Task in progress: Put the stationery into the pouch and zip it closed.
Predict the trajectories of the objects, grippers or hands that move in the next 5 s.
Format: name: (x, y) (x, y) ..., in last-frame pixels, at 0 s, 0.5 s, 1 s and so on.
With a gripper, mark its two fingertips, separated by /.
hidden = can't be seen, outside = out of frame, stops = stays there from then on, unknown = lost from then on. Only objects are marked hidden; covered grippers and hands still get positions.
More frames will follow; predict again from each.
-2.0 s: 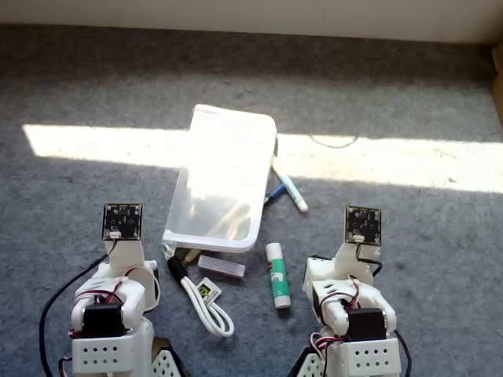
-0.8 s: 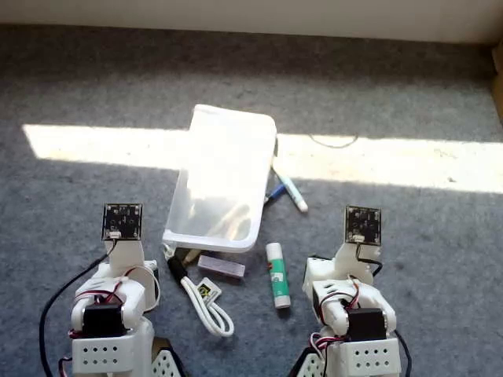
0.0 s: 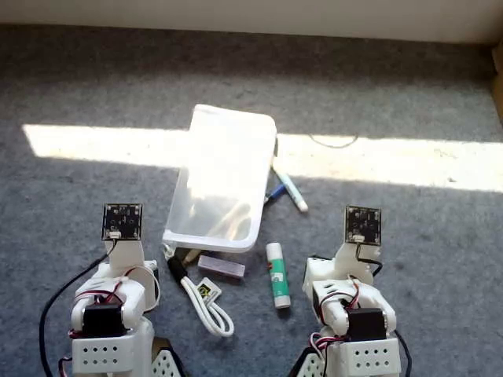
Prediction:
right gripper: (330, 260)/(337, 260) (325, 261)/(332, 261) (312, 245)/(318, 244) (298, 229)/(303, 227) (259, 252)/(279, 239) (212, 289)/(240, 271) (201, 307)/(229, 287) (203, 311)/(223, 298) (200, 304)/(213, 295) (193, 290)/(202, 281) (224, 268)/(231, 261)

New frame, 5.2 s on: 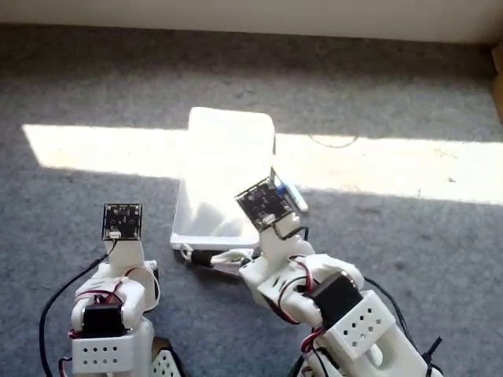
translucent white zipper pouch: (225, 179) (237, 167) stops
right gripper: (247, 258)/(254, 251) (288, 240)/(295, 234) (286, 264)/(295, 254) (269, 259)/(284, 240) (241, 255)/(263, 237) (233, 254)/(255, 236) (237, 253)/(257, 235) (240, 253)/(259, 237) (241, 255)/(259, 239) stops

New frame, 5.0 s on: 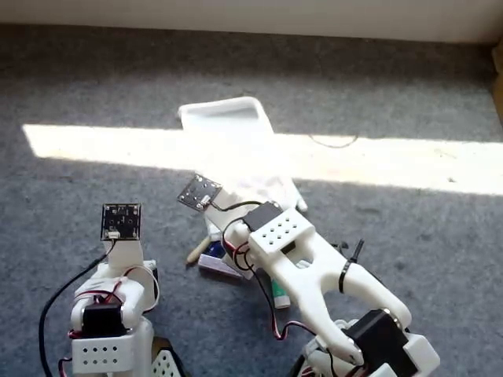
left gripper: (132, 253)/(138, 253) (132, 253)/(138, 253) (132, 253)/(138, 253) (132, 253)/(138, 253) (132, 253)/(138, 253) (132, 253)/(138, 253) (132, 253)/(138, 253) (132, 253)/(138, 253) (128, 246)/(138, 245) (121, 233)/(138, 233) (123, 223)/(149, 224)
right gripper: (244, 257)/(258, 243) (244, 256)/(255, 245) (244, 256)/(253, 248) (244, 255)/(252, 247) (243, 254)/(251, 246) (239, 249)/(247, 242) (235, 240)/(243, 233) (236, 238)/(245, 231) stops

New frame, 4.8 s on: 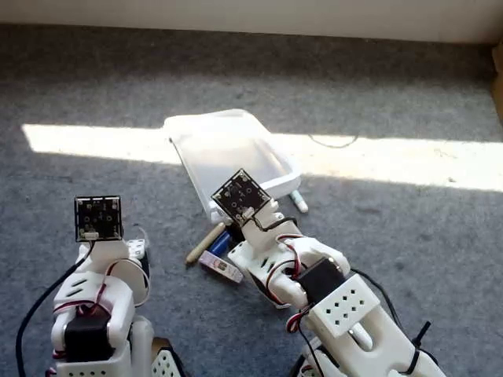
translucent white zipper pouch: (231, 161) (231, 161) (231, 161) (230, 161) (227, 160) (224, 160) (219, 159) (211, 157) (203, 155) (203, 155) (217, 159)
left gripper: (116, 226)/(138, 225) (133, 219)/(166, 223) (149, 212)/(195, 220) (161, 206)/(214, 216) (158, 205)/(194, 211) (154, 203)/(174, 205) (151, 202)/(157, 201) (146, 201)/(152, 200) (141, 200)/(146, 200) (137, 201)/(148, 200) (125, 206)/(166, 201)
right gripper: (235, 236)/(244, 229) (235, 236)/(244, 229) (235, 236)/(244, 229) (235, 236)/(244, 228) (234, 235)/(243, 228) (234, 234)/(243, 227) (235, 233)/(244, 226) (245, 225)/(254, 218) (254, 218)/(263, 211) (269, 212)/(279, 206) (272, 214)/(284, 208)

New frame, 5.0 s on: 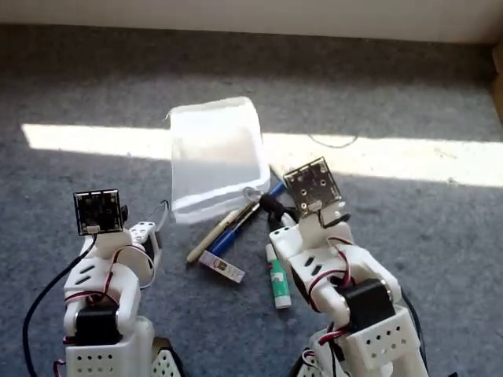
translucent white zipper pouch: (217, 159) (220, 164) (221, 163) (211, 165) (201, 167) (190, 174) (184, 170) (179, 168) (164, 168) (159, 171) (159, 171)
left gripper: (125, 206)/(166, 201) (130, 214)/(182, 216) (137, 209)/(187, 210) (141, 207)/(170, 208) (145, 206)/(152, 206) (133, 204)/(141, 204) (124, 188)/(131, 191) (112, 183)/(120, 184) (96, 183)/(105, 183) (92, 185)/(101, 183) (92, 185)/(101, 183)
right gripper: (272, 214)/(284, 208) (262, 219)/(275, 212) (262, 219)/(275, 212) (262, 221)/(276, 214) (262, 222)/(277, 215) (265, 221)/(280, 215) (281, 204)/(287, 203) (287, 203)/(292, 201) (283, 196)/(293, 193) (276, 172)/(295, 166) (270, 170)/(292, 162)

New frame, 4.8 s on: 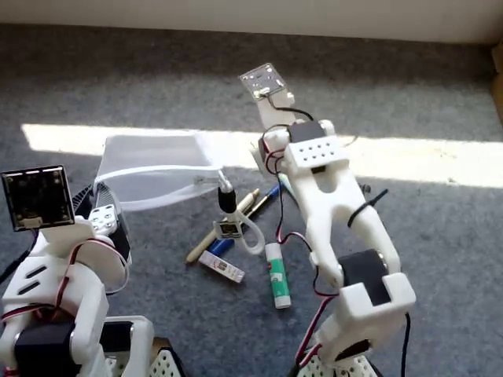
translucent white zipper pouch: (159, 170) (159, 173) (159, 175) (159, 177) (159, 177) (162, 177) (172, 178) (191, 175) (202, 161) (201, 151) (199, 148)
pastel blue and pink paintbrush: (282, 179) (278, 179) (274, 180) (273, 180) (274, 181) (290, 179) (312, 179) (322, 178) (322, 176) (321, 166) (302, 158)
blue pen: (245, 220) (243, 223) (241, 225) (240, 227) stops
left gripper: (92, 185)/(101, 183) (93, 186)/(102, 184) (94, 187)/(102, 185) (94, 188)/(103, 186) (94, 188)/(103, 186) (97, 187)/(106, 186) (108, 186)/(116, 185) (126, 174)/(135, 173) (140, 154)/(149, 151) (141, 148)/(150, 145) (139, 147)/(148, 144)
right gripper: (271, 169)/(296, 161) (268, 172)/(287, 164) (265, 174)/(279, 168) (263, 176)/(274, 170) (266, 177)/(274, 171) (282, 171)/(290, 167) (304, 161)/(313, 159) (315, 152)/(324, 150) (315, 150)/(324, 148) (316, 137)/(326, 136) (292, 131)/(305, 129)

